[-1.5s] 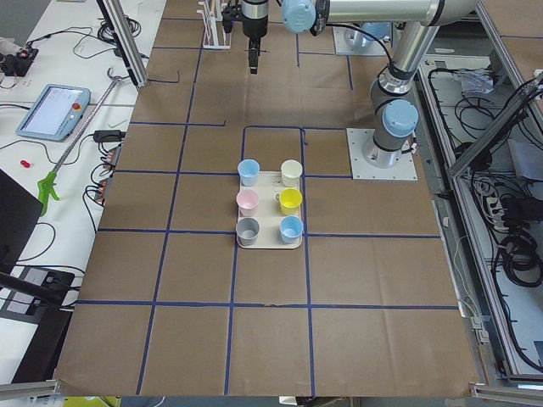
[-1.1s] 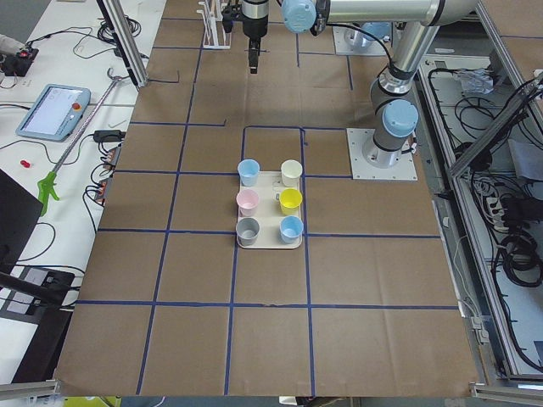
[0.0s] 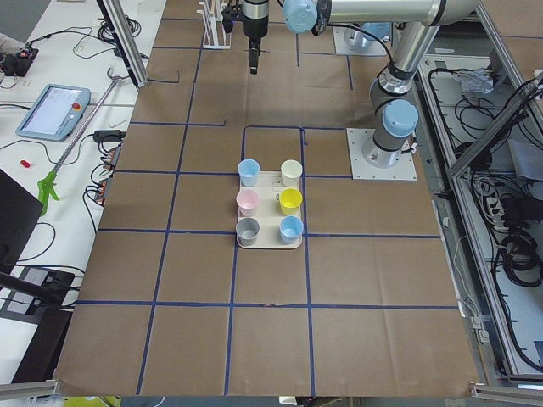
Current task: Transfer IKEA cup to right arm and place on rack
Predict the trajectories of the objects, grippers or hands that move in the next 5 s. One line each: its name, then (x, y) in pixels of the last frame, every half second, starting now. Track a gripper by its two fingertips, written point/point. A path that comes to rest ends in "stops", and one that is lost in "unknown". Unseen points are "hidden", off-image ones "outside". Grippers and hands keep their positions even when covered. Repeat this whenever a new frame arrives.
light blue cup: (249, 172) (249, 172) (249, 172) (249, 172) (249, 172) (249, 172) (249, 173) (249, 173) (240, 163) (230, 150) (215, 121)
robot's left gripper: (254, 74)/(256, 57) (250, 86)/(252, 69) (245, 117)/(248, 98) (240, 144)/(244, 124) (242, 160)/(246, 141) (248, 168)/(251, 149) (250, 174)/(252, 155) (249, 172)/(250, 159) (246, 164)/(246, 163) (235, 146)/(235, 145) (216, 114)/(216, 113)
robot's right gripper: outside outside outside outside outside outside outside (234, 3)/outside outside/(234, 3) outside outside

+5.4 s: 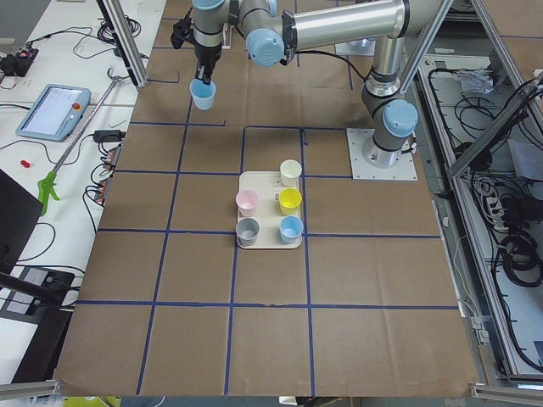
light blue cup: (203, 93) (211, 70) (218, 47) (225, 31) (228, 30) (229, 29) (229, 29) (229, 29) (229, 28) (227, 25) (224, 21)
robot's left gripper: (206, 76)/(206, 75) (202, 41)/(202, 41) (220, 30)/(220, 30) (237, 26)/(237, 26) (239, 25)/(239, 24) (239, 24)/(239, 24) (239, 24)/(239, 24) (239, 24)/(239, 24) (237, 24)/(238, 23) (231, 30)/(243, 18) (223, 42)/(238, 24)
robot's right gripper: outside outside/(229, 1) outside/(230, 6) outside/(231, 13) (223, 5)/(236, 24) (223, 13)/(238, 31) (219, 21)/(233, 38) (219, 24)/(231, 39) (219, 25)/(230, 38) (219, 25)/(230, 38) (213, 17)/(224, 30)

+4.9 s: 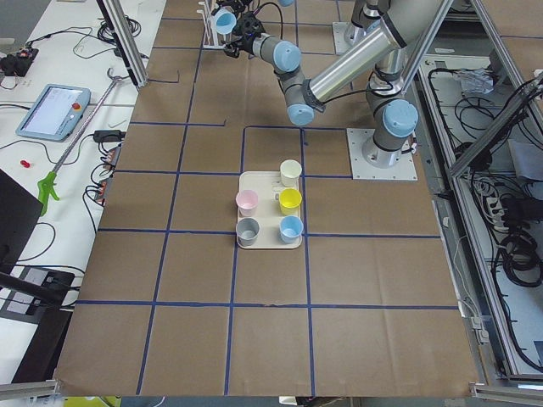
light blue cup: (224, 21) hidden hidden hidden hidden hidden (196, 2) (198, 4) (200, 6) (200, 10) (201, 16)
robot's left gripper: (224, 41)/(239, 23) (212, 53)/(225, 32) (194, 66)/(200, 44) (214, 75)/(215, 57) (239, 69)/(241, 53) (261, 84)/(263, 66) (284, 116)/(285, 97) (296, 139)/(296, 119) (291, 157)/(291, 138) (290, 169)/(290, 150) (290, 173)/(290, 155)
robot's right gripper: (214, 19)/(225, 31) outside/(210, 10) outside outside outside outside outside (192, 4)/outside (194, 8)/(196, 1) (194, 9)/(199, 1) outside

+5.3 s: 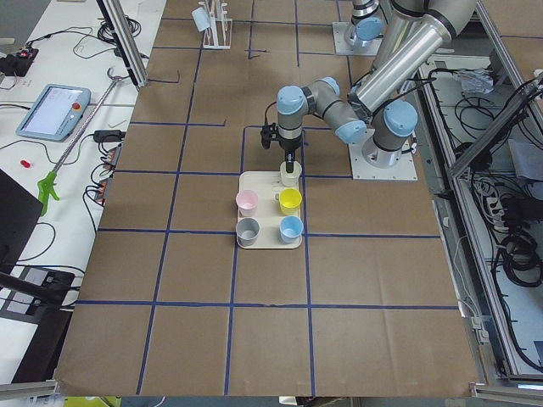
cream cup: (290, 174) (286, 174) (269, 159) (241, 126) (222, 97) (219, 73) (215, 48) (216, 39) (219, 36) (221, 33) (223, 32)
robot's left gripper: (290, 173)/(290, 157) (289, 167)/(289, 165) (277, 162)/(277, 162) (247, 131)/(247, 130) (219, 76)/(219, 75) (209, 38)/(209, 37) (217, 34)/(218, 33) (228, 38)/(228, 38) (234, 31)/(234, 31) stops
robot's right gripper: outside outside outside outside outside outside outside/(238, 0) outside/(242, 8) outside/(249, 18) (235, 4)/(248, 24) (226, 11)/(239, 30)

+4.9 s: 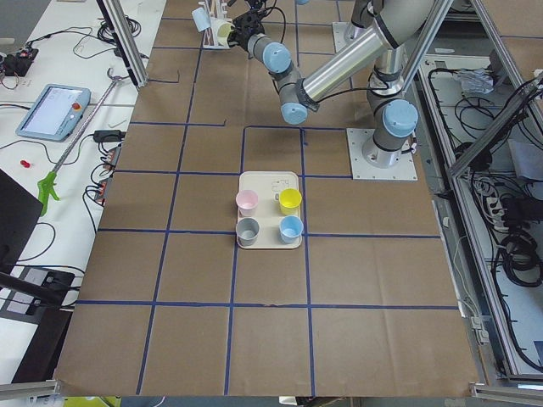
robot's left gripper: (234, 28)/(234, 28) (234, 28)/(235, 28) (234, 28)/(235, 28) (234, 28)/(235, 28) (234, 28)/(235, 27) (228, 30)/(239, 24) (220, 38)/(240, 25) (208, 53)/(225, 37) (189, 70)/(200, 49) (193, 75)/(200, 56) (234, 75)/(236, 57)
robot's right gripper: (227, 10)/(240, 29) (218, 17)/(233, 35) (214, 21)/(228, 39) (212, 25)/(226, 41) (213, 29)/(224, 41) (214, 29)/(224, 41) (213, 28)/(223, 40) (202, 11)/(212, 24) outside outside outside

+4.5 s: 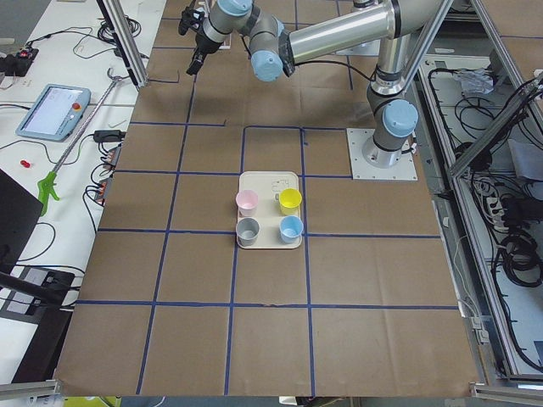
robot's left gripper: (193, 75)/(200, 56) (234, 75)/(236, 57) (250, 76)/(251, 58) stops

